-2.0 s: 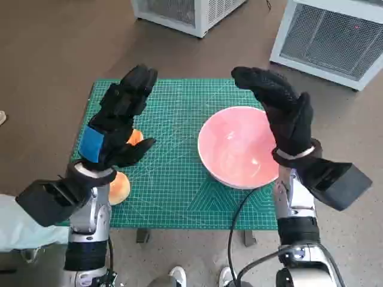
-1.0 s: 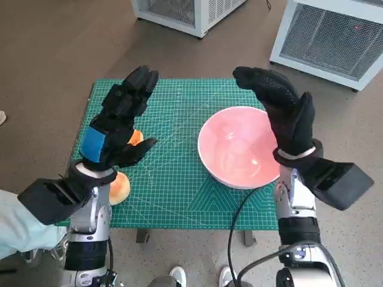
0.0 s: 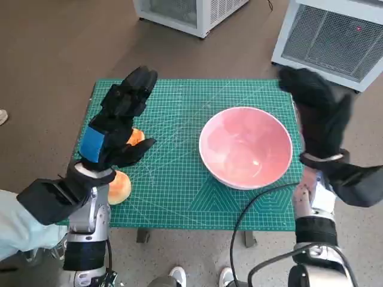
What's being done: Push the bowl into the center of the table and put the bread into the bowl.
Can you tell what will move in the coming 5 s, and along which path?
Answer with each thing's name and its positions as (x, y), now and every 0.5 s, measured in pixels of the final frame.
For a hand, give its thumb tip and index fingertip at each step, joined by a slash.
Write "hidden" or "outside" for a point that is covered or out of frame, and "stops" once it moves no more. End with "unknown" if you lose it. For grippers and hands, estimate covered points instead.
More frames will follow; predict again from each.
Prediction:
pink bowl: (244, 148) (244, 148) (244, 148) (244, 148) (242, 148) (226, 147) (210, 147) (199, 146) stops
hand on the left: (154, 140)/(155, 72) (154, 140)/(155, 72) (153, 139)/(154, 72) (153, 139)/(153, 72) (144, 143)/(144, 76) (138, 146)/(136, 79) (133, 149)/(129, 82) (129, 151)/(120, 85) (129, 150)/(119, 86) (135, 145)/(127, 81) (144, 141)/(140, 74)
hand on the right: (348, 94)/(281, 71) (378, 100)/(323, 72) (374, 107)/(336, 88) (347, 112)/(315, 101) (321, 113)/(293, 106) (307, 106)/(278, 99) (293, 99)/(264, 92) (283, 93)/(253, 88) (291, 83)/(259, 76) (309, 67)/(263, 52) (310, 84)/(241, 62)

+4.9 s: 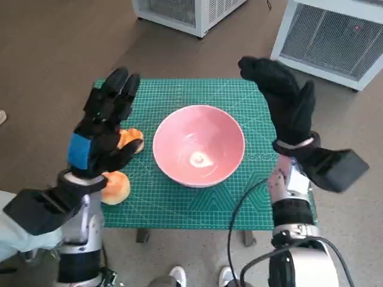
oblong ridged bread: (122, 141) (122, 141) (122, 141) (122, 141) (122, 141) (122, 141) (122, 141) (122, 141) (122, 137) (123, 125) (123, 114)
hand on the left: (142, 141)/(137, 75) (154, 141)/(153, 68) (162, 141)/(164, 62) (155, 143)/(158, 66) (140, 149)/(139, 85) (120, 147)/(114, 97) (122, 151)/(121, 109) (123, 154)/(128, 120) (124, 150)/(130, 121) (124, 140)/(130, 110) (124, 130)/(130, 100)
hand on the right: (311, 82)/(242, 60) (307, 90)/(236, 69) (303, 97)/(231, 76) (302, 96)/(231, 75) (302, 96)/(231, 75) (299, 96)/(230, 78) (302, 95)/(233, 77) (305, 95)/(235, 76) stops

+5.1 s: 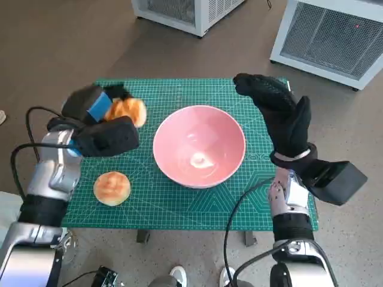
oblong ridged bread: (123, 112) (157, 106) (189, 124) (197, 138) (194, 151) (192, 162) (197, 160) stops
hand on the left: (124, 128)/(130, 97) (147, 121)/(167, 86) (178, 136)/(202, 106) (187, 148)/(210, 121) (183, 156)/(209, 115) (168, 164)/(195, 107) (121, 173)/(136, 107) (95, 193)/(108, 124) (102, 212)/(119, 148) (112, 211)/(129, 157) (115, 206)/(132, 166)
hand on the right: (306, 97)/(236, 77) (305, 97)/(235, 78) (308, 100)/(238, 81) (310, 103)/(240, 83) (310, 104)/(240, 84) (309, 104)/(240, 84) (308, 105)/(239, 85) (306, 105)/(236, 85) (303, 106)/(236, 87) stops

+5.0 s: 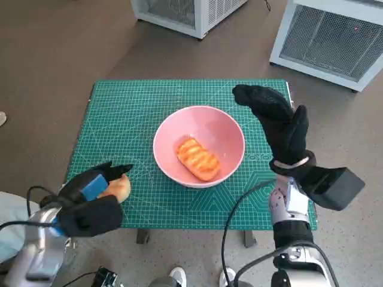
round bread bun: (112, 188) (109, 185) (107, 187) (113, 157) (144, 131) (173, 125) (190, 131) (196, 141) (200, 148) stops
hand on the left: (115, 206)/(132, 166) (114, 202)/(129, 170) (111, 200)/(124, 176) (112, 173)/(130, 143) (142, 147)/(163, 115) (171, 141)/(194, 112) (187, 145)/(210, 122) (190, 152)/(217, 126) (188, 152)/(216, 110) (187, 143)/(202, 81) (174, 133)/(175, 68)
hand on the right: (302, 106)/(235, 88) (302, 107)/(235, 90) (302, 107)/(235, 90) (301, 107)/(234, 92) (300, 107)/(233, 92) (301, 107)/(234, 91) (302, 106)/(235, 90) (304, 107)/(236, 91) (305, 105)/(236, 89) (306, 103)/(236, 86) (307, 93)/(233, 74)

